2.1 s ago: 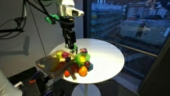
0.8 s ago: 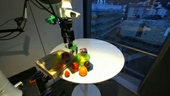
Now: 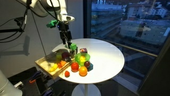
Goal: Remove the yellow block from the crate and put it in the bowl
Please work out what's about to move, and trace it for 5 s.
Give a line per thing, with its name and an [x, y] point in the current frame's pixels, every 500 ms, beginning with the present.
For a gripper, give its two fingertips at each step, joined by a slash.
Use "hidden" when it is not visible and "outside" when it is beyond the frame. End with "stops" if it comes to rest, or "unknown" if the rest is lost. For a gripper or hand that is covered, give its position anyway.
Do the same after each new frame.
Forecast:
gripper: [69, 46]/[65, 45] [68, 48]/[64, 47] [69, 48]/[64, 47] [69, 49]/[65, 47] [69, 49]/[64, 47] [68, 49]/[63, 47] [65, 51]/[60, 49] [62, 53]/[56, 51] [60, 54]/[55, 51] [60, 53]/[56, 50] [59, 54]/[56, 51]

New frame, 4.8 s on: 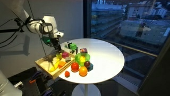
yellow block: [59, 55] [59, 55] [59, 55] [59, 56] [59, 56] [59, 56] [58, 55] [57, 53] [60, 49] [64, 48] [69, 47]
gripper: [60, 53]/[56, 50] [59, 55]/[57, 51] [60, 56]/[57, 53] [61, 55]/[58, 52] [61, 56]/[58, 53] [61, 57]/[59, 54] [61, 56]/[59, 54] [59, 53]/[57, 51] [62, 49]/[60, 47] [66, 47]/[64, 46] [71, 47]/[69, 45]

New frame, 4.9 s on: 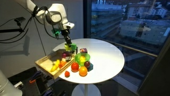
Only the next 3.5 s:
yellow block: [68, 47] [73, 48] [78, 50] [79, 53] [79, 57] stops
gripper: [70, 47]/[68, 45] [76, 47]/[74, 45] [80, 50]/[79, 47] [81, 53]/[80, 50] [80, 53]/[78, 49] [76, 49]/[73, 45] [72, 46]/[68, 42] [65, 45]/[61, 41]

